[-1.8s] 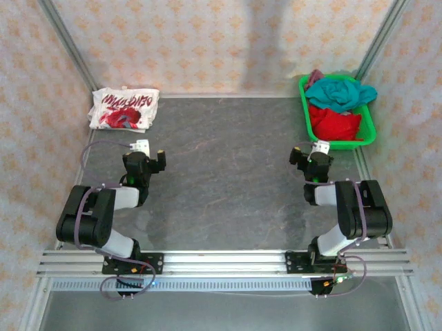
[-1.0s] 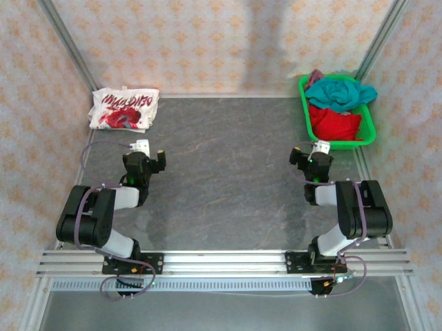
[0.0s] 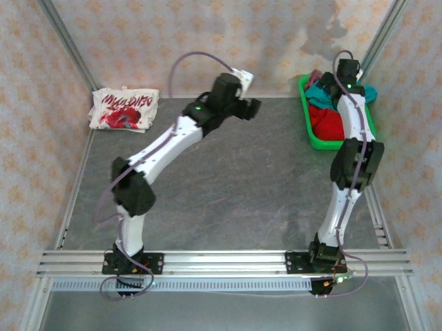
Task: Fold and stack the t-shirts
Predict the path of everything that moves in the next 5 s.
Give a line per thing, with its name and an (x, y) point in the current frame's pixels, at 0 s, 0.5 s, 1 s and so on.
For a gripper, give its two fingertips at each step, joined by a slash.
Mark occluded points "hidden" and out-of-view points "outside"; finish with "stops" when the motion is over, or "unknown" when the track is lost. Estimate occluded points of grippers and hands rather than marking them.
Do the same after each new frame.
teal t-shirt: (340, 94) (340, 94) (338, 90) (320, 60) (286, 76) (250, 132) (229, 165) (228, 165) (234, 164) stops
robot's left gripper: (231, 90)/(253, 100) (249, 111)/(269, 124) (248, 112)/(268, 124) (217, 85)/(242, 94) (172, 116)/(197, 122) (188, 153)/(209, 160) (214, 152)/(229, 159) (226, 171)/(227, 172) (204, 158)/(213, 162) (187, 195)/(201, 199) (191, 186)/(191, 186)
robot's right gripper: (325, 83)/(344, 96) (335, 97)/(348, 106) (338, 93)/(338, 93) (336, 31)/(336, 31) (267, 90)/(270, 92) (255, 132)/(266, 137) (260, 145)/(271, 150) (264, 153)/(265, 153) (268, 134)/(268, 134) (271, 143)/(271, 143) (274, 145)/(274, 145)

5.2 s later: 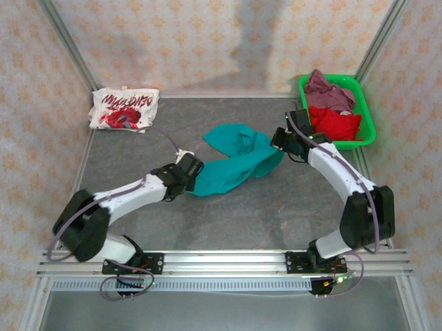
teal t-shirt: (234, 159) (232, 151) (230, 142) (223, 137) (242, 161) (242, 161) (238, 159) (233, 157) (230, 155) (230, 154) (234, 146)
robot's left gripper: (183, 176)/(183, 176) (149, 124)/(149, 124) (137, 114)/(137, 114) (150, 54)/(150, 54) (180, 88)/(201, 94) (182, 167)/(192, 166) (177, 173)/(181, 171) (166, 147)/(170, 145) (180, 128)/(185, 127) (177, 166)/(177, 166) (185, 139)/(185, 139)
robot's right gripper: (278, 140)/(278, 140) (295, 107)/(295, 107) (327, 96)/(327, 96) (300, 83)/(300, 83) (293, 97)/(306, 105) (258, 142)/(268, 145) (265, 140)/(274, 144) (277, 140)/(286, 146) (289, 152)/(296, 159) (272, 142)/(279, 146) (290, 141)/(298, 144)

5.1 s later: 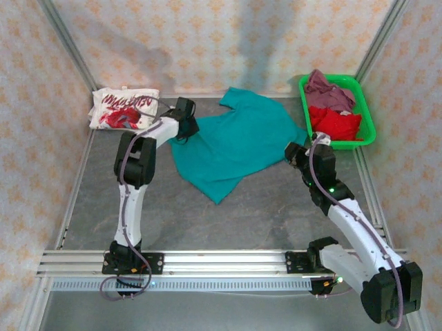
teal t-shirt: (236, 142) (237, 137) (237, 137) (236, 137) (228, 132) (226, 132) (224, 133) (224, 137) (224, 142) stops
robot's left gripper: (189, 131)/(189, 131) (184, 130)/(187, 130) (205, 188)/(220, 194) (200, 185)/(203, 185) (178, 157)/(178, 157) (174, 155)/(174, 155) (159, 152)/(159, 152) (161, 159)/(161, 159) (159, 165)/(159, 165) (161, 167)/(161, 167) (160, 174)/(160, 174)
robot's right gripper: (291, 145)/(299, 148) (287, 148)/(296, 152) (281, 146)/(288, 150) (286, 143)/(294, 148) (281, 162)/(288, 167) (273, 169)/(273, 169) (281, 151)/(281, 151) (286, 158)/(288, 160) (283, 172)/(289, 176) (279, 182)/(285, 187) (273, 196)/(277, 199)

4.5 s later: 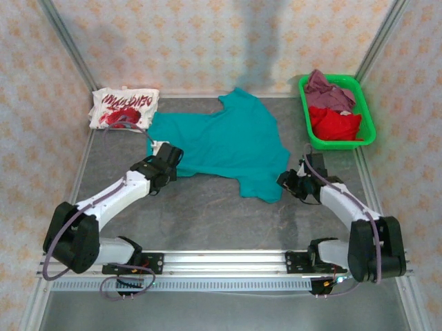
teal t-shirt: (224, 143) (223, 145) (222, 147) (221, 159) (220, 162) (221, 161) (228, 155) (236, 150) stops
robot's left gripper: (161, 167)/(161, 167) (160, 174)/(160, 174) (158, 178)/(158, 178) (151, 202)/(164, 199) (160, 145)/(171, 143) (172, 143)/(181, 140) (189, 132)/(198, 131) (177, 129)/(189, 126) (145, 186)/(158, 180) (155, 197)/(164, 193) (160, 195)/(160, 194)
robot's right gripper: (279, 182)/(285, 186) (273, 196)/(277, 199) (281, 195)/(281, 195) (289, 210)/(295, 215) (273, 147)/(273, 148) (255, 133)/(255, 133) (270, 126)/(270, 126) (266, 124)/(271, 127) (277, 173)/(287, 177) (279, 166)/(290, 169) (283, 172)/(295, 177)

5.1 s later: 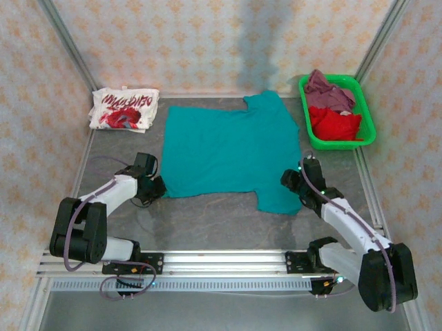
teal t-shirt: (235, 150) (235, 151) (234, 152) (230, 154) (228, 154) (228, 150) (228, 147) (228, 145) stops
robot's left gripper: (160, 194)/(160, 194) (156, 191)/(156, 191) (152, 193)/(152, 193) (146, 193)/(146, 193) (146, 195)/(146, 195) (145, 178)/(145, 178) (145, 178)/(145, 178) (146, 172)/(146, 172) (147, 165)/(147, 165) (149, 159)/(149, 159) (150, 157)/(150, 157)
robot's right gripper: (287, 176)/(298, 181) (298, 198)/(307, 206) (293, 206)/(295, 208) (294, 203)/(294, 203) (293, 195)/(293, 195) (291, 169)/(291, 169) (298, 162)/(298, 162) (297, 157)/(297, 157) (295, 151)/(295, 151) (294, 148)/(294, 148) (292, 144)/(292, 144)

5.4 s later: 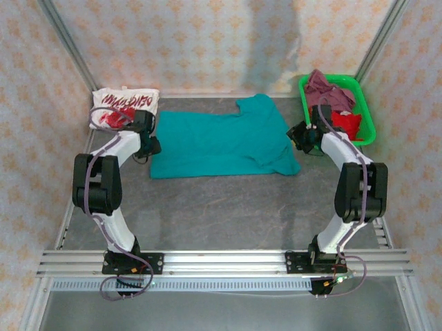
teal t-shirt: (227, 141) (227, 141) (227, 141) (226, 141) (225, 141) (224, 141) (223, 140) (223, 140) (225, 144) (226, 148) (228, 152)
robot's left gripper: (145, 152)/(154, 150) (160, 152)/(171, 150) (161, 167)/(171, 166) (161, 170)/(171, 168) (159, 171)/(169, 169) (158, 171)/(168, 169) (158, 171)/(168, 169) (158, 170)/(168, 169) (153, 166)/(164, 164) (157, 165)/(168, 162) (156, 180)/(167, 177)
robot's right gripper: (289, 136)/(292, 140) (274, 147)/(279, 152) (266, 158)/(271, 163) (264, 159)/(267, 163) (265, 153)/(268, 158) (267, 152)/(267, 152) (263, 133)/(263, 133) (250, 132)/(257, 135) (266, 148)/(274, 153) (275, 158)/(279, 161) (281, 176)/(284, 179)

